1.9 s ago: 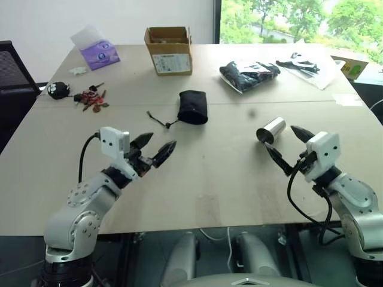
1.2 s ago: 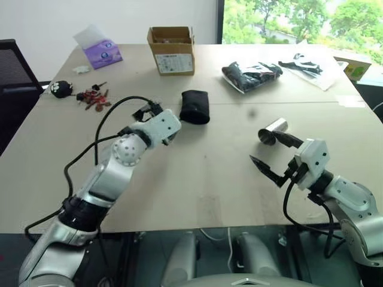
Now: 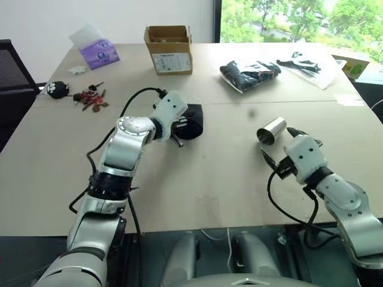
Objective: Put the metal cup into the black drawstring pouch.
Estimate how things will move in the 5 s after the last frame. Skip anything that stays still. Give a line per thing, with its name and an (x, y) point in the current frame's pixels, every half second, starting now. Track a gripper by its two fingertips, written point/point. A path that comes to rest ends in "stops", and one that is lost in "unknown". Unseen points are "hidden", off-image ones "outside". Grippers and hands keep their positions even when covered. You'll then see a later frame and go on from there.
black drawstring pouch: (189, 121) (188, 127) (188, 130) (193, 133) (193, 135) (195, 134) (192, 136) (185, 122) (182, 108) (178, 100) (184, 119)
metal cup: (272, 131) (273, 130) (273, 130) (259, 134) (235, 146) (216, 152) (206, 145) hidden hidden hidden (193, 126)
left gripper: (184, 114)/(191, 124) (187, 124)/(190, 129) (189, 129)/(189, 132) (191, 128)/(192, 131) (193, 128)/(193, 131) (199, 131)/(198, 134) (206, 138)/(205, 142) (207, 130)/(207, 133) (205, 118)/(206, 121) (201, 108)/(203, 111) (190, 102)/(196, 104)
right gripper: (260, 147)/(287, 127) (263, 143)/(285, 129) (270, 138)/(283, 129) (265, 138)/(269, 131) (245, 148)/(248, 140) (225, 152)/(227, 145) (214, 146)/(217, 139) (200, 135)/(203, 129) (193, 123)/(196, 118) (190, 115)/(193, 110) (196, 130)/(200, 108)

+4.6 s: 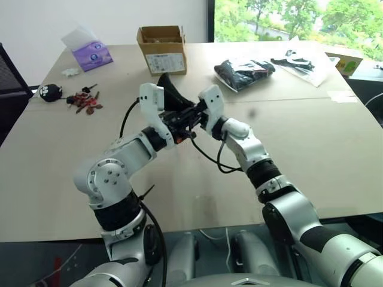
black drawstring pouch: (178, 99) (186, 124) (177, 114) (170, 109) (171, 111) (212, 119) (218, 115) (226, 116) (220, 115) (211, 119) (186, 118)
metal cup: hidden (193, 126) (185, 115) (178, 109) (179, 110) (220, 116) (220, 112) hidden hidden hidden hidden
left gripper: (200, 106)/(202, 109) (188, 100)/(194, 102) (179, 93)/(184, 95) (171, 88)/(176, 89) (162, 92)/(166, 94) (160, 115)/(163, 114) (166, 113)/(181, 117) (196, 78)/(219, 98) (218, 72)/(231, 91) (220, 96)/(225, 101) (196, 96)/(200, 101)
right gripper: (189, 114)/(192, 108) (198, 134)/(202, 108) (201, 141)/(213, 122) (192, 142)/(204, 130) (193, 119)/(195, 116) (208, 68)/(211, 63) (225, 55)/(228, 51) (216, 59)/(219, 54) (208, 60)/(210, 54) (224, 28)/(226, 22) (264, 35)/(267, 30)

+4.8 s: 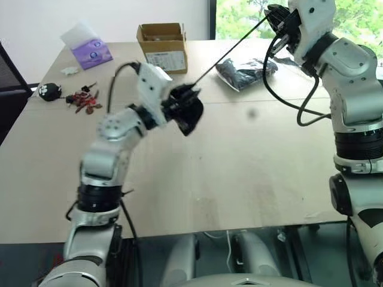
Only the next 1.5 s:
black drawstring pouch: (186, 111) (186, 127) (188, 135) (201, 139)
left gripper: (196, 84)/(200, 90) (197, 113)/(200, 118) (178, 108)/(188, 112) (149, 132)/(166, 137)
right gripper: (265, 13)/(268, 7) (263, 69)/(266, 64) (261, 116)/(276, 105) (262, 151)/(283, 135)

